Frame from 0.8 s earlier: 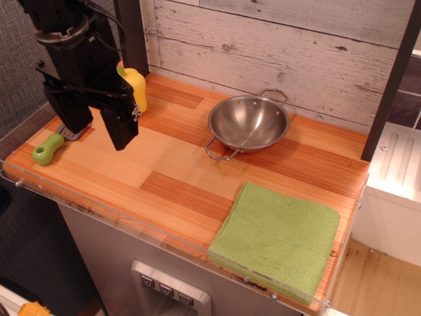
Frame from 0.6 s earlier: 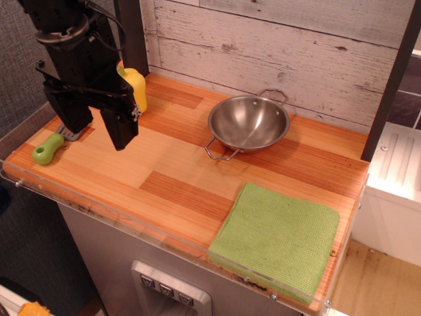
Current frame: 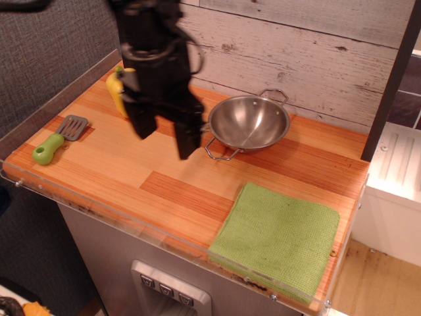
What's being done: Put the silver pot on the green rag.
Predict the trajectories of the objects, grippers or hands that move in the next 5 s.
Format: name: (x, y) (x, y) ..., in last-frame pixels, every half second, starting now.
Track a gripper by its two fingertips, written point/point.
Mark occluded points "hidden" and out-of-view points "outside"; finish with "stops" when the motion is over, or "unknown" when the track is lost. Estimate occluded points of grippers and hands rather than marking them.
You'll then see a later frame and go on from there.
silver pot: (249, 124) (249, 124) (249, 124) (249, 124) (245, 123) (230, 123) (203, 103) (237, 137) (258, 169) (260, 197) (264, 214)
black robot gripper: (147, 134)/(186, 155) (234, 105)/(273, 126) (257, 117)/(294, 138) (250, 135)/(286, 157) (257, 143)/(274, 157) (246, 137)/(256, 145) (224, 115)/(232, 120) (258, 156)/(266, 162) (278, 194)/(285, 201) (277, 227)/(284, 235) (274, 237)/(291, 261)

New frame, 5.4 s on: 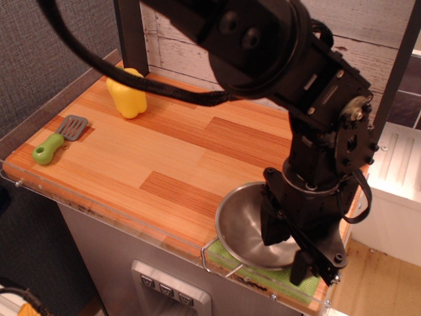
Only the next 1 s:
black robot gripper: (272, 241)/(298, 280) (213, 191)/(251, 229) (159, 138)/(201, 163)

